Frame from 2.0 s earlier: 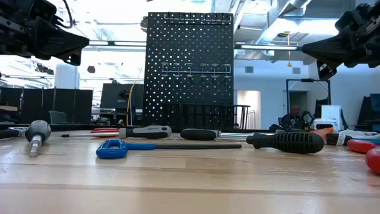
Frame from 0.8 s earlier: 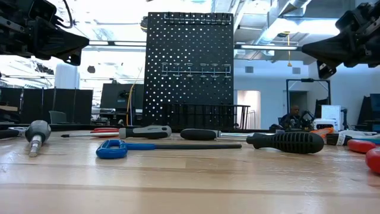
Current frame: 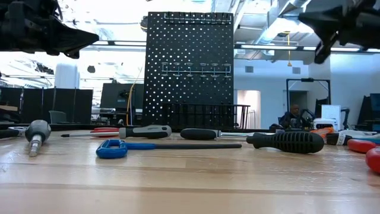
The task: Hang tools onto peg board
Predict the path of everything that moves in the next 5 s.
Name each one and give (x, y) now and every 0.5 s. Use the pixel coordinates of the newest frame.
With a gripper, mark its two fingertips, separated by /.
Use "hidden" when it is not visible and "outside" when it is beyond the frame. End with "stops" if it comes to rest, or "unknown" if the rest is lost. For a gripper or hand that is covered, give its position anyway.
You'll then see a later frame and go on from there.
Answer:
black-handled adjustable wrench: (216, 135) (216, 135) (216, 135) (215, 135) (198, 86) (201, 87) (197, 93) (185, 100) stops
robot's left gripper: (98, 45)/(98, 45) (96, 51)/(96, 51) (95, 51)/(94, 51) (94, 51)/(94, 51) (90, 50)/(89, 49) stops
robot's right gripper: (298, 16)/(297, 17) (233, 53)/(233, 56) (219, 114)/(221, 113) (226, 142)/(226, 141) (194, 84)/(194, 83) (199, 92)/(200, 91) (200, 97)/(200, 95) (201, 98)/(201, 94) (200, 82)/(200, 76) (200, 57)/(199, 53) (188, 71)/(194, 69)

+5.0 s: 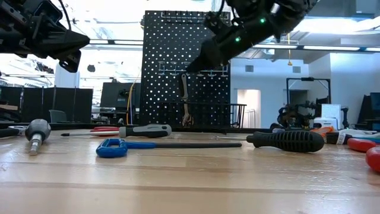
black-handled adjustable wrench: (185, 100) (175, 102) (169, 105) (169, 105) (169, 105) (167, 103) (185, 103) (208, 103) (208, 118) (207, 123) (207, 123)
robot's right gripper: (188, 71)/(194, 69) (177, 92)/(184, 88) (164, 86)/(170, 82) (148, 90)/(156, 83) (150, 97)/(155, 93) (151, 91)/(153, 88) (161, 89)/(162, 86) (196, 98)/(197, 96) (191, 99)/(193, 94) (181, 84)/(183, 79) (190, 111)/(190, 108)

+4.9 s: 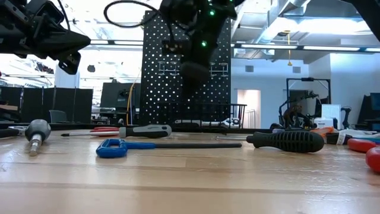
black-handled pliers: (7, 133) (7, 133) (7, 133) (7, 133) (12, 133) (19, 133) (27, 133) (46, 133) stops
gray and black screwdriver: (117, 133) (117, 133) (117, 133) (117, 133) (117, 133) (117, 133) (117, 133) (120, 133) (123, 133) (127, 133) (127, 133)
robot's left gripper: (89, 49)/(88, 49) (92, 26)/(92, 25) (115, 69)/(115, 69) (20, 80)/(26, 81) outside/(0, 119) outside/(14, 137) (20, 131)/(36, 133) (59, 115)/(68, 117) (56, 115)/(68, 117) (62, 134)/(81, 135) (67, 137)/(76, 139)
robot's right gripper: (184, 101)/(184, 98) (199, 96)/(201, 95) (191, 57)/(193, 59) (191, 57)/(193, 57) (186, 71)/(187, 70) (190, 82)/(191, 81) (191, 81)/(192, 80) (192, 83)/(192, 82) stops

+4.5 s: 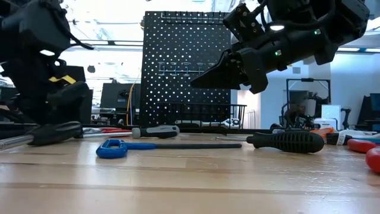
black-handled pliers: (49, 133) (49, 133) (50, 133) (50, 133) (56, 132) (59, 132) stops
black-handled bit driver with thick steel shaft: (37, 137) (37, 137) (37, 137) (37, 137) (37, 137) (36, 137) (35, 137) (40, 138) (47, 138) (53, 139) (55, 139)
robot's left gripper: (62, 134)/(81, 135) (67, 137)/(76, 139) (96, 105)/(98, 106) (87, 101)/(88, 102) (78, 131)/(88, 135) (88, 123)/(94, 127) (88, 127)/(90, 133) (78, 139)/(79, 147) (81, 125)/(81, 127) (108, 90)/(108, 91) (55, 116)/(49, 122)
robot's right gripper: (193, 85)/(193, 83) (193, 85)/(193, 84) (205, 70)/(205, 70) (214, 76)/(215, 75) stops

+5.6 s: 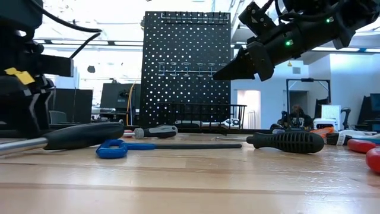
black-handled pliers: (61, 132) (61, 132) (66, 127) (89, 105) (111, 100) (158, 86) (179, 85) (196, 91) (199, 103) (196, 117) (195, 123)
robot's left gripper: (41, 136)/(31, 146) (46, 139)/(42, 145) (60, 126)/(60, 127) (96, 105)/(95, 106) (120, 96)/(120, 97) (162, 88)/(161, 89) (179, 80)/(179, 81) (201, 94)/(201, 95) (195, 96)/(195, 101) (187, 76)/(186, 82) (150, 58)/(149, 61)

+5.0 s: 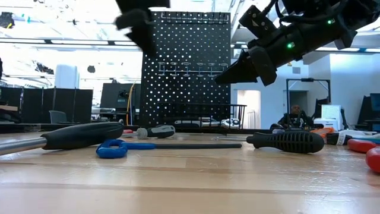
gray and black screwdriver: (134, 133) (135, 133) (139, 133) (145, 133) (150, 74) (153, 14) hidden (168, 5) (167, 7) (167, 10) (167, 15)
robot's left gripper: (150, 58)/(149, 61) (115, 117)/(117, 118) (121, 140)/(125, 144) (119, 144)/(120, 146) (113, 122)/(113, 122) (163, 4)/(163, 4) outside (171, 4)/(171, 4) (167, 14)/(167, 14) (165, 25)/(165, 25) (161, 35)/(167, 34)
robot's right gripper: (216, 81)/(217, 79) (207, 77)/(209, 77) (198, 92)/(200, 92) (198, 92)/(200, 92) (204, 91)/(205, 90) (212, 78)/(214, 76) (213, 78)/(215, 76) (213, 80)/(216, 78) stops

